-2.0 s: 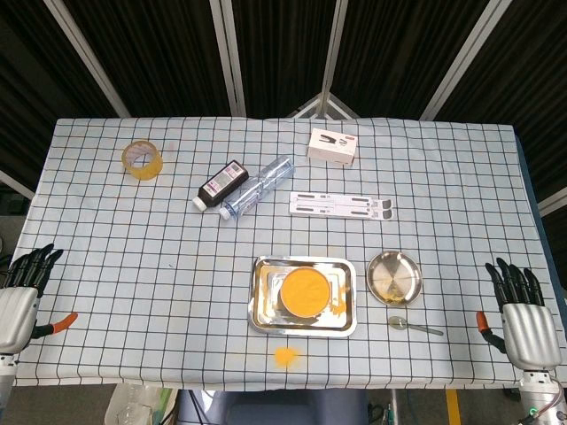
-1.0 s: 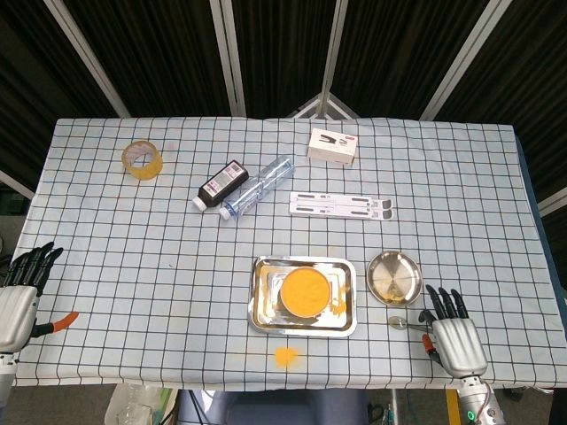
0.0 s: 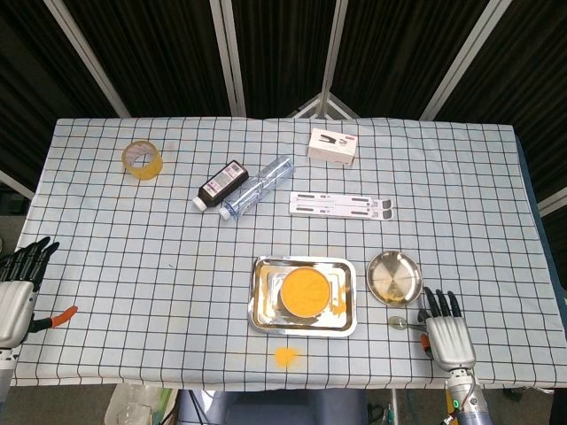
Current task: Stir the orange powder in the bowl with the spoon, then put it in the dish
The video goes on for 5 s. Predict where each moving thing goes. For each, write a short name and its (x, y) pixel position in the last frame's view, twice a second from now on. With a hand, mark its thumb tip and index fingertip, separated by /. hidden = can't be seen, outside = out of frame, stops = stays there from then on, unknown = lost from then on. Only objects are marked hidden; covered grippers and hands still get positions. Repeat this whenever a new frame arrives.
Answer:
metal spoon: (414, 327) (414, 327) (415, 327) (415, 326) (407, 312) (378, 293) (332, 288) (320, 288) (327, 287) stops
right robot hand: (423, 334)/(420, 320) (431, 332)/(428, 321) (431, 332)/(431, 325) (431, 331)/(431, 325) (423, 318)/(423, 312) (396, 298)/(396, 290) (354, 291)/(352, 284) (341, 290)/(338, 283) (347, 290)/(344, 282) stops

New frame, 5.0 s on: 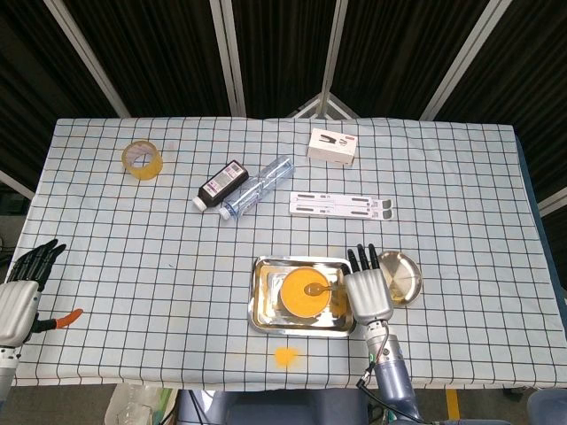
right robot hand: (351, 292)/(347, 285) (352, 291)/(348, 283) (351, 290)/(346, 282) (350, 291)/(346, 283) (350, 291)/(346, 283) (349, 291)/(345, 283) (348, 291)/(344, 283) (347, 290)/(343, 282) (346, 287)/(341, 280) (347, 282)/(343, 274) (351, 280)/(347, 273)

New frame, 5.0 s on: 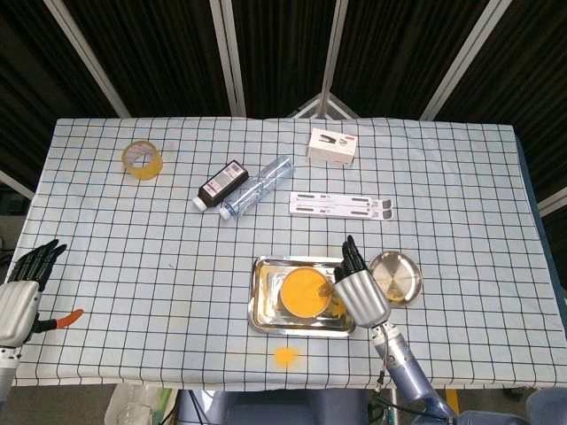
metal spoon: (338, 282) (336, 284) (323, 289) (322, 287) (327, 285) (327, 287) (322, 288) (319, 287) (318, 286) (315, 289) (317, 291)
right robot hand: (351, 280)/(347, 273) (348, 282)/(345, 274) (337, 283)/(334, 275) (336, 282)/(333, 274) (340, 279)/(338, 271) (339, 281)/(337, 272) (334, 282)/(331, 274) (332, 281)/(328, 273) (332, 280)/(328, 271) (328, 283)/(325, 274) (330, 285)/(326, 276)

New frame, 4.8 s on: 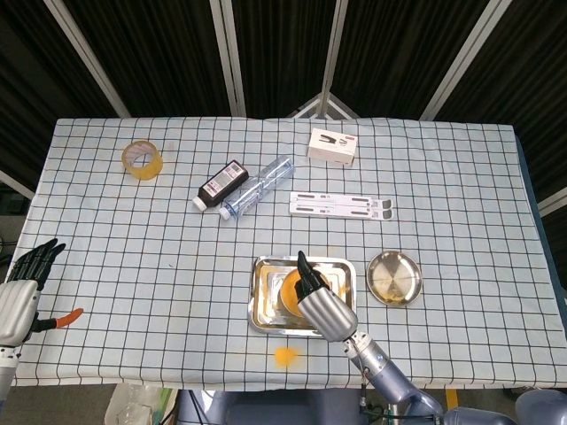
metal spoon: (313, 292) (323, 289) (326, 285) (319, 283) (317, 282) (329, 278) (324, 282) (320, 286) (327, 285) (333, 284) (333, 287)
right robot hand: (325, 286)/(322, 277) (337, 283)/(333, 274) (340, 279)/(336, 271) (333, 278)/(330, 269) (333, 277)/(329, 268) (347, 274)/(343, 265) (342, 276)/(338, 268) (338, 280)/(334, 271) (346, 280)/(343, 271) (353, 279)/(349, 270) (353, 280)/(350, 272)

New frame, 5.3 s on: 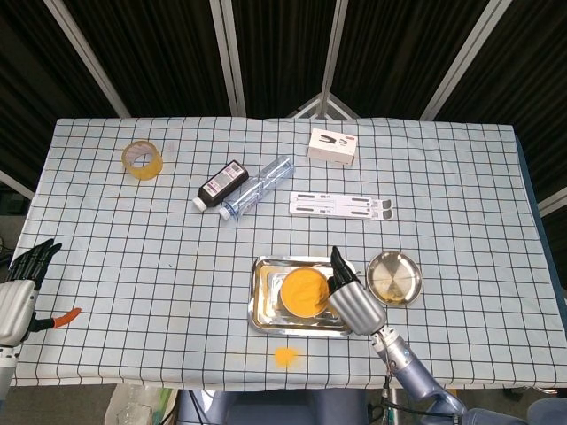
metal spoon: (337, 288) (330, 289) (327, 282) (332, 282) (341, 286) (325, 290) (321, 282) (325, 278) (321, 279) (316, 284) (320, 291)
right robot hand: (354, 281)/(352, 273) (346, 280)/(345, 270) (341, 273)/(339, 263) (346, 273)/(344, 264) (356, 279)/(354, 269) (338, 282)/(337, 273) (337, 272)/(336, 263) (342, 268)/(341, 258) (336, 269)/(336, 258) (330, 276)/(331, 265) (333, 286)/(334, 274)

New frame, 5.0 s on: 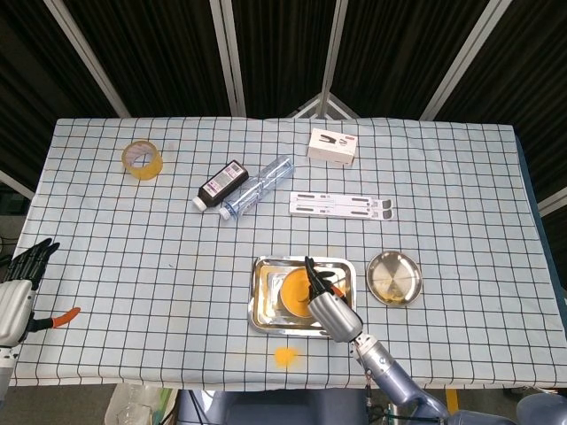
metal spoon: (320, 291) (325, 274) (321, 279) (325, 281) (332, 280) (329, 283) (315, 288) (324, 281) (364, 265) (395, 266) (406, 278)
right robot hand: (333, 286)/(334, 274) (339, 268)/(340, 256) (335, 273)/(337, 263) (338, 276)/(340, 265) (345, 273)/(346, 261) (337, 276)/(340, 265) (326, 279)/(329, 266) (331, 274)/(334, 260) (381, 262)/(381, 253) (417, 267)/(414, 258) (425, 279)/(423, 270)

